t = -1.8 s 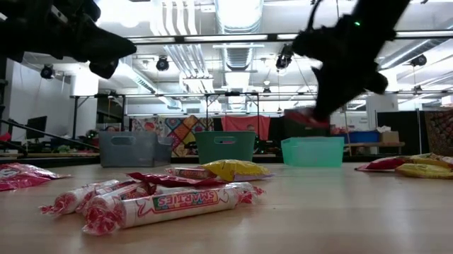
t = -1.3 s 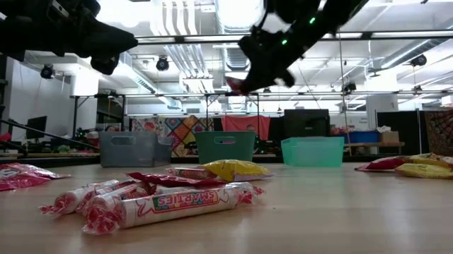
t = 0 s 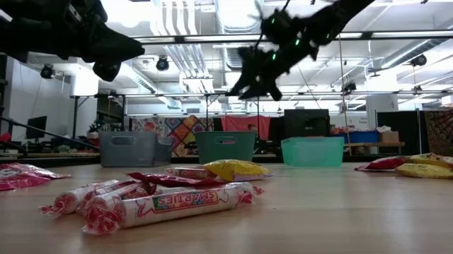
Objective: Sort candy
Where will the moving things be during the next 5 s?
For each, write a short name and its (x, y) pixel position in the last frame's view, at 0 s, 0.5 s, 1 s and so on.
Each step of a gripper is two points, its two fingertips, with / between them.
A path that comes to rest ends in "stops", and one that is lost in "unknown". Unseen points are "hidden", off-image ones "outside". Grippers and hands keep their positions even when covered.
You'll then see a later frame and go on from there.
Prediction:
Smarties candy roll: (191, 173) (191, 173) (191, 173) (191, 173) (191, 173) (192, 173) (195, 159) (189, 114) hidden hidden hidden
robot's left gripper: (143, 50)/(141, 47) (151, 62)/(148, 58) (172, 75)/(164, 66) (192, 125)/(184, 121) (201, 155)/(195, 155) (202, 171)/(198, 172) (199, 167)/(198, 168) (175, 112)/(175, 112) (135, 116)/(135, 117) (139, 134)/(139, 134) (150, 142)/(150, 142)
robot's right gripper: (232, 89)/(238, 95) (243, 40)/(245, 51) (270, 56)/(271, 68) (273, 58)/(274, 70) (275, 63)/(276, 75) (279, 74)/(281, 84) (279, 74)/(281, 84) (275, 72)/(277, 82) stops

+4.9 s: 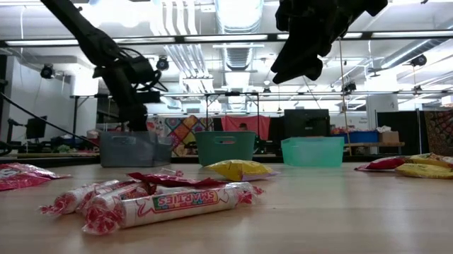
yellow candy packet: (433, 162) (433, 162) (433, 162) (433, 162) (433, 162) (433, 163) (420, 159) (368, 138) (306, 116) (301, 140) (305, 154)
red candy packet: (384, 164) (384, 164) (384, 164) (384, 164) (384, 164) (384, 164) (374, 165) stops
yellow candy packet: (427, 171) (427, 171) (427, 171) (427, 171) (427, 171) (427, 171) (416, 171) (413, 171) stops
robot's left gripper: (148, 141)/(148, 141) (151, 141)/(151, 142) (153, 125)/(154, 124) (161, 79)/(160, 77) (154, 70)/(152, 67) (155, 67)/(154, 65) (155, 67)/(154, 65) (156, 71)/(154, 69) (158, 69)/(157, 67) (158, 71)/(157, 68) (149, 92)/(148, 88)
robot's right gripper: (274, 71)/(275, 80) (274, 71)/(275, 80) (273, 70)/(276, 81) (292, 83)/(300, 95) (407, 130)/(423, 127) (420, 165)/(432, 158) (407, 163)/(408, 163) (363, 127)/(363, 127) (296, 87)/(296, 88) (309, 119)/(309, 119) (280, 103)/(281, 103)

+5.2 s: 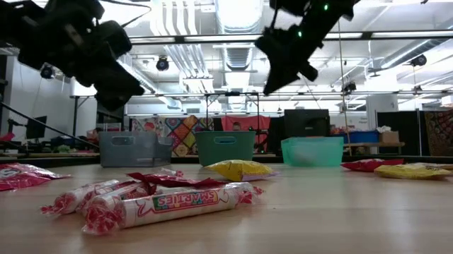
red candy packet: (30, 171) (30, 171) (29, 172) (34, 164) (92, 127) (193, 84) (211, 109) (222, 124) hidden hidden hidden
robot's left gripper: (139, 90)/(137, 86) (61, 136)/(57, 131) (34, 166)/(16, 167) (33, 173)/(25, 174) (86, 121)/(86, 121) (209, 76)/(209, 76) (219, 111)/(219, 111) (220, 123)/(221, 124) (209, 117)/(210, 117) (182, 103)/(180, 101) (172, 91)/(172, 88)
robot's right gripper: (266, 92)/(266, 92) (256, 76)/(256, 76) (258, 78)/(258, 79) (264, 89)/(264, 89) (272, 101)/(272, 101) (277, 101)/(277, 101) (277, 98)/(277, 98) (277, 98)/(277, 98) (279, 99)/(279, 99) (294, 103)/(294, 103) (271, 108)/(268, 110)

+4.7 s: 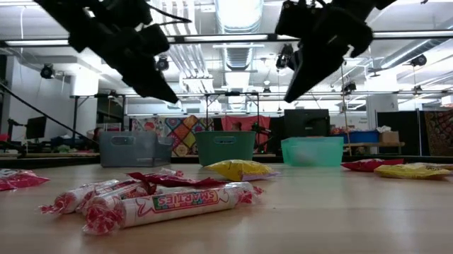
yellow Sour Patch packet: (241, 170) (241, 170) (241, 168) (239, 137) (225, 34) (212, 16) (209, 42) (210, 66) (211, 74) (224, 80) (254, 96)
robot's left gripper: (174, 100)/(173, 97) (172, 87)/(172, 84) (176, 84)/(176, 81) (182, 68)/(180, 64) (190, 37)/(180, 29) (211, 25)/(191, 11) (202, 31)/(201, 30) (208, 83)/(208, 83) (208, 85)/(208, 85) (209, 80)/(208, 79) (198, 92)/(196, 88)
robot's right gripper: (288, 100)/(287, 100) (260, 129)/(255, 129) (255, 182)/(248, 174) (248, 145)/(248, 145) (230, 31)/(230, 31) (212, 15)/(212, 15) (211, 24)/(210, 32) (219, 61)/(225, 72) (219, 64)/(228, 74) (209, 60)/(210, 61) (260, 88)/(261, 88)

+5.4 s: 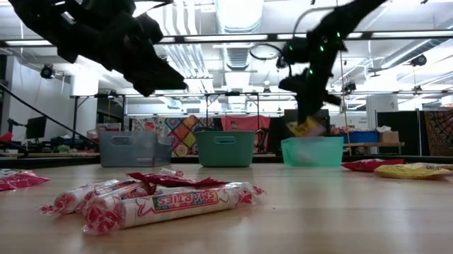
Smarties candy roll: (172, 173) (172, 173) (172, 173) (172, 173) (178, 173) (177, 161) (144, 129) hidden hidden hidden hidden
yellow Sour Patch packet: (306, 128) (311, 154) stops
robot's left gripper: (184, 85)/(182, 80) (177, 85)/(175, 81) (164, 91)/(157, 85) (179, 138)/(162, 137) (181, 176)/(167, 178) (168, 170)/(167, 170) (151, 117)/(152, 117) (129, 122)/(130, 122) (131, 131)/(133, 131) (129, 130)/(135, 130) (144, 108)/(148, 105)
robot's right gripper: (301, 122)/(301, 122) (304, 129)/(311, 130) (278, 96)/(286, 100) (267, 72)/(271, 78) (266, 67)/(270, 74) (273, 82)/(277, 88) (280, 101)/(285, 106) (266, 94)/(272, 100) (267, 97)/(273, 101) (265, 101)/(271, 105) (265, 102)/(271, 106)

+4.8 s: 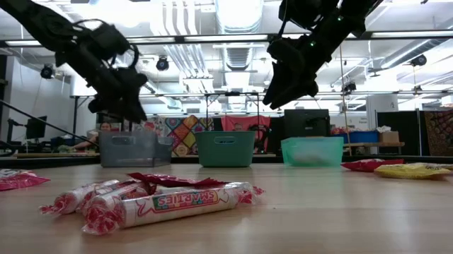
robot's left gripper: (140, 121)/(144, 119) (148, 85)/(149, 78) (53, 117)/(54, 106) outside/(5, 159) outside (49, 152)/(49, 152) (74, 88)/(74, 88) (11, 153)/(6, 150) outside (8, 169)/(7, 169) (150, 25)/(150, 25)
robot's right gripper: (266, 103)/(272, 106) (265, 102)/(271, 106) (265, 101)/(271, 106) (264, 100)/(270, 105) (260, 97)/(266, 102) (260, 97)/(266, 102) (260, 96)/(266, 101) (257, 94)/(263, 99) (258, 97)/(264, 102) (259, 98)/(265, 103) (243, 75)/(246, 82)

